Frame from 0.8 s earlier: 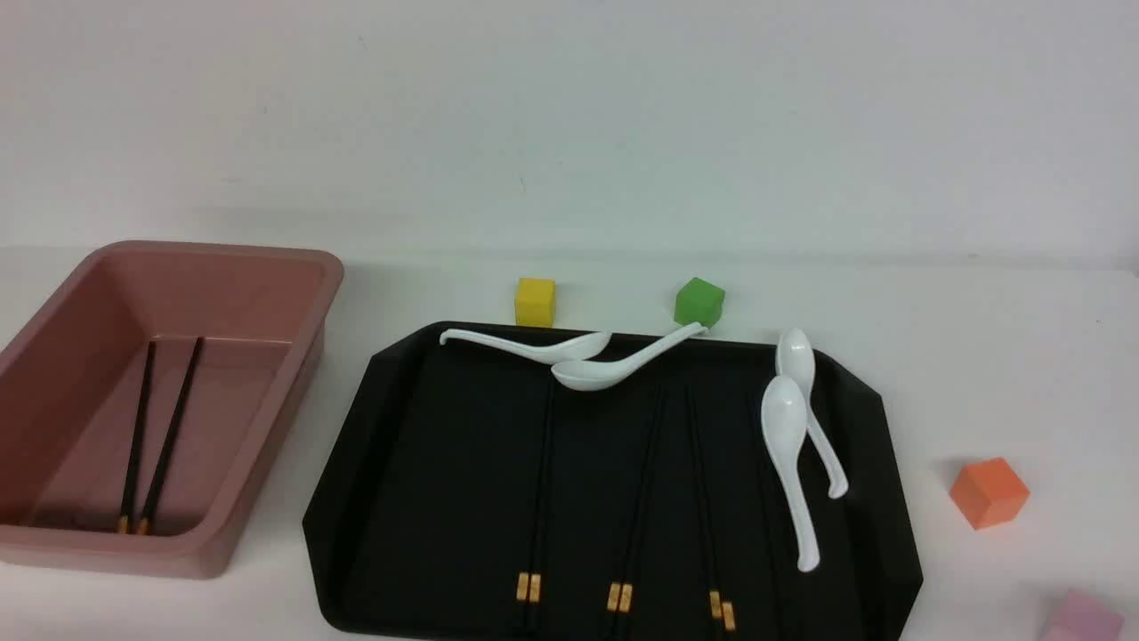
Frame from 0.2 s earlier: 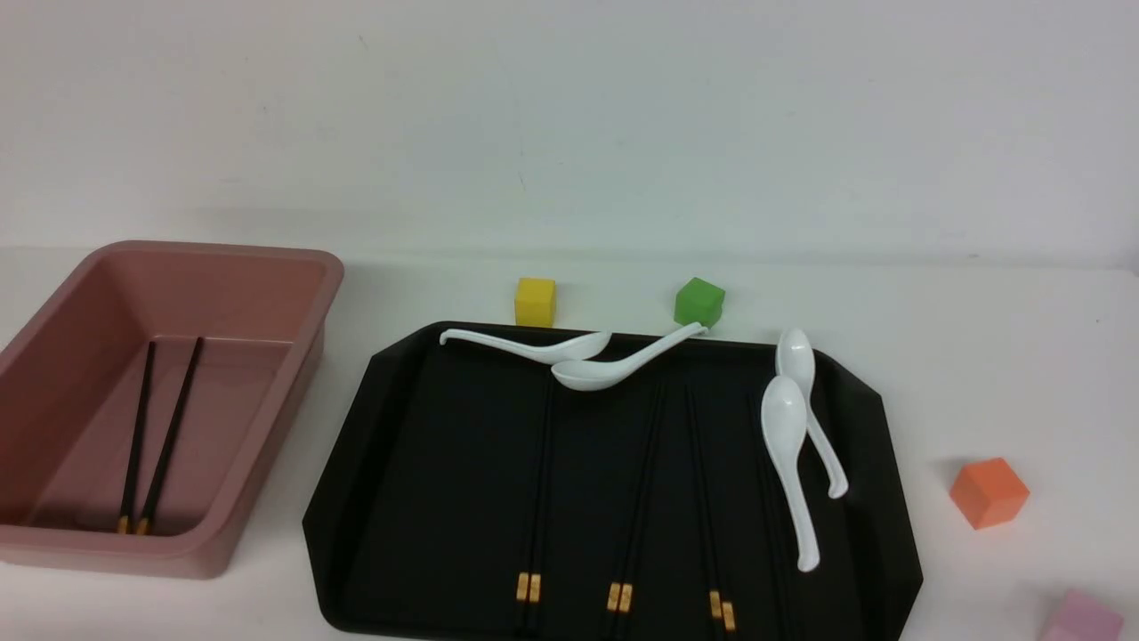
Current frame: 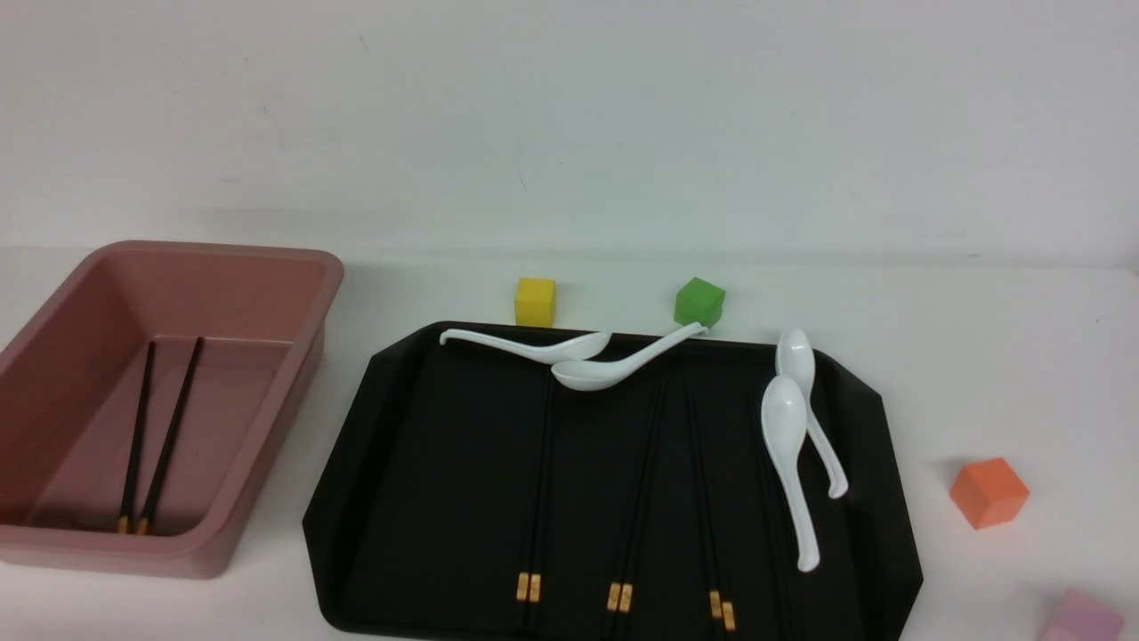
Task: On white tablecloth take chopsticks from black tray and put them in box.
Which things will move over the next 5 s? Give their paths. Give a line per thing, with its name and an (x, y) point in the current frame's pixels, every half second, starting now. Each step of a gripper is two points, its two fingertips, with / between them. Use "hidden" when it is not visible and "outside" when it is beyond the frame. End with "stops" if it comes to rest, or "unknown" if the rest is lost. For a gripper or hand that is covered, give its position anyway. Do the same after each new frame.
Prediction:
pair of black chopsticks with gold bands: (537, 506) (537, 506) (537, 506) (537, 506) (537, 506) (537, 506) (537, 506) (542, 506) (544, 500) (513, 429) (288, 355)
robot's left gripper: outside outside outside/(111, 639) (34, 448)/(34, 448) outside (456, 551)/(456, 551) (525, 505)/(572, 508) (514, 524)/(563, 533) (538, 536)/(555, 538) (509, 447)/(527, 449) (299, 340)/(317, 339)

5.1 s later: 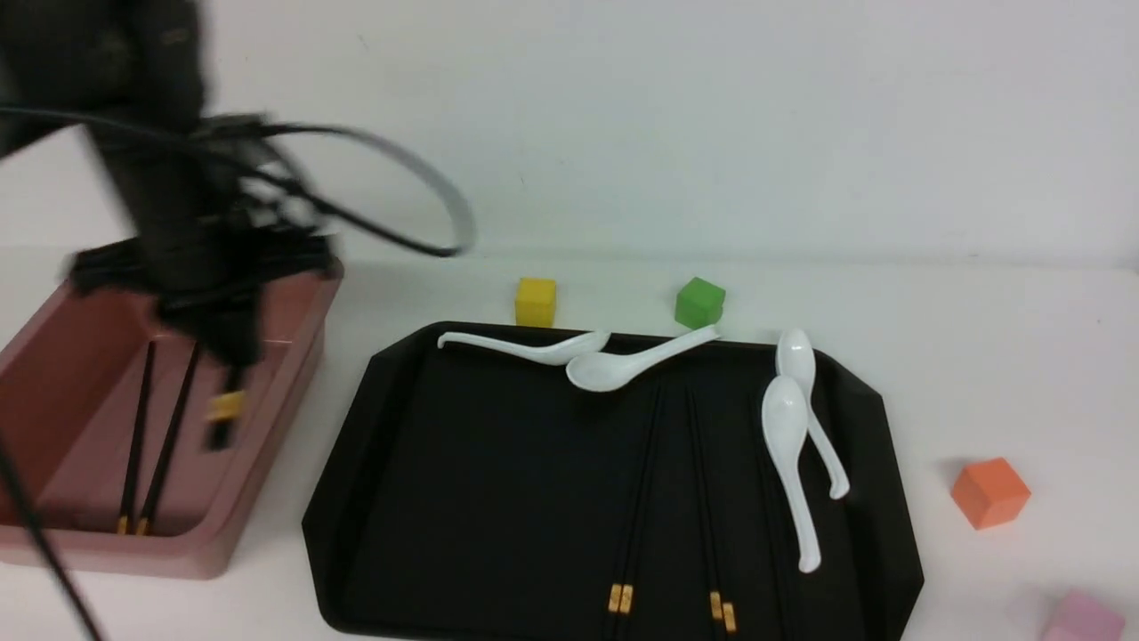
pair of black chopsticks with gold bands: (240, 342) (119, 406) (185, 427) (192, 415) stops
robot's left gripper: (229, 355)/(248, 353) (101, 429)/(120, 424) (108, 463)/(151, 450) (41, 448)/(43, 447) (72, 626)/(72, 626) (13, 601)/(13, 601) outside outside outside stops

